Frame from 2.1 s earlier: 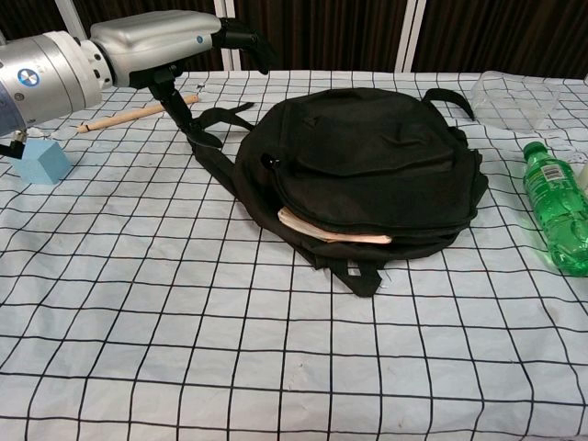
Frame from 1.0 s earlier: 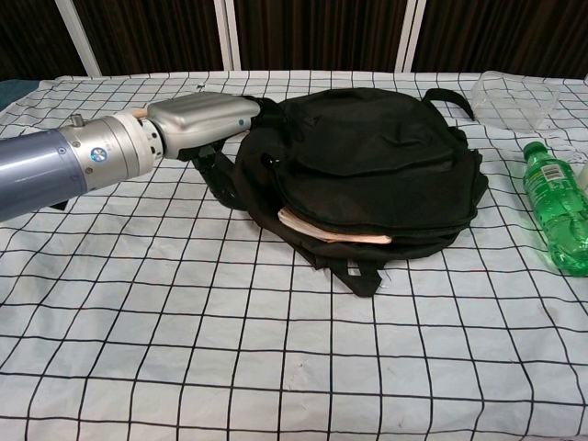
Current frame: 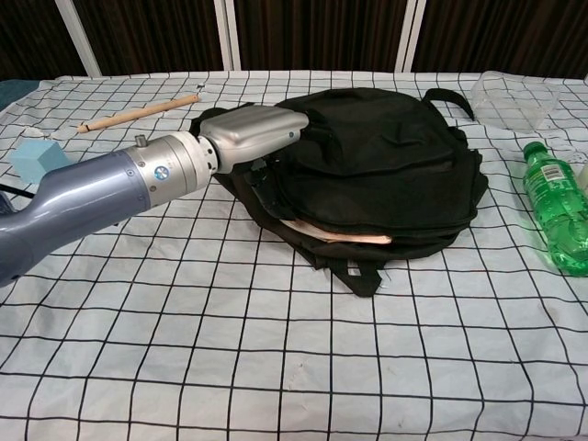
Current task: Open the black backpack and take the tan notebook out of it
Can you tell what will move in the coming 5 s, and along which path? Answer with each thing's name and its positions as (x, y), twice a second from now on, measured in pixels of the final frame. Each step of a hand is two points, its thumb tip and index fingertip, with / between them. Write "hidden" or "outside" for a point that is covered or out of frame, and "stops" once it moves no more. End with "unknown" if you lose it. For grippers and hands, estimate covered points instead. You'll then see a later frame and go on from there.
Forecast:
black backpack: (356, 176) (356, 176) (356, 176) (356, 176) (358, 166) (353, 157) (344, 152) stops
tan spiral notebook: (356, 200) (356, 200) (356, 200) (356, 200) (356, 200) (351, 199) (344, 198) stops
left robot hand: (294, 219)/(339, 160) (308, 218)/(346, 173) (314, 200)/(340, 175) (303, 174)/(321, 155) (284, 139)/(298, 118) (270, 125)/(284, 102) (261, 124)/(274, 101) (261, 124)/(274, 101) (261, 124)/(274, 101) (263, 125)/(276, 102) (266, 126)/(278, 102)
right robot hand: outside outside outside outside outside outside (536, 196)/(470, 116) (432, 242)/(374, 178) (409, 243)/(345, 174) (383, 253)/(322, 188) (376, 246)/(325, 186)

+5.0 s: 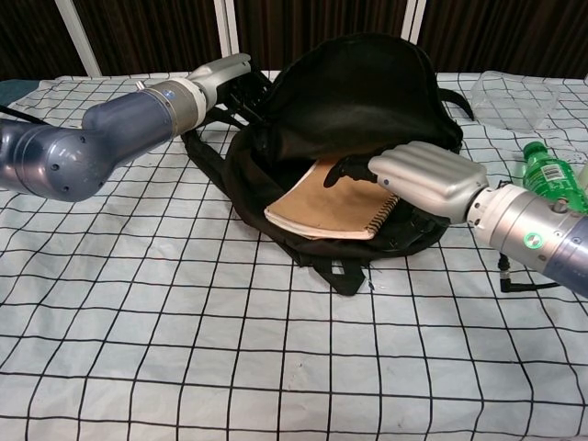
black backpack: (344, 155) (342, 154) (340, 152) (341, 145) (348, 137) (356, 140) (355, 155) (355, 160) (356, 166) (356, 172) (353, 182)
tan spiral notebook: (343, 196) (337, 190) (333, 187) (335, 176) (350, 159) (373, 169) (379, 195) (370, 195) (376, 170) (407, 112) (533, 5)
left robot hand: (266, 126)/(278, 102) (266, 124)/(278, 100) (266, 122)/(279, 98) (262, 124)/(275, 100) (261, 130)/(275, 107) (261, 136)/(276, 113) (268, 144)/(283, 119) (270, 146)/(285, 121) (270, 149)/(285, 123) (269, 158)/(286, 131) (275, 175)/(290, 144)
right robot hand: (376, 246)/(325, 186) (366, 232)/(323, 186) (356, 216)/(339, 196) (364, 189)/(345, 161) (394, 156)/(373, 119) (425, 167)/(402, 130) (434, 192)/(409, 160) (423, 190)/(404, 161) (421, 146)/(415, 121) (453, 51)/(446, 28) outside

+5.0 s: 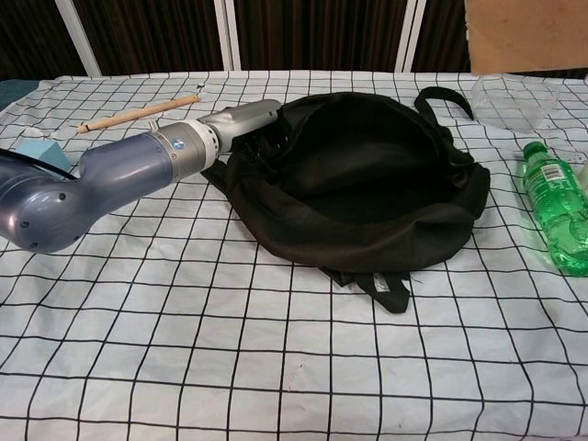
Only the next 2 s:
tan spiral notebook: (533, 5) (569, 8) (556, 21) (486, 70) (424, 151)
left robot hand: (275, 175)/(290, 144) (265, 183)/(300, 129) (207, 163)/(261, 77) (125, 107)/(169, 24) (109, 96)/(145, 19)

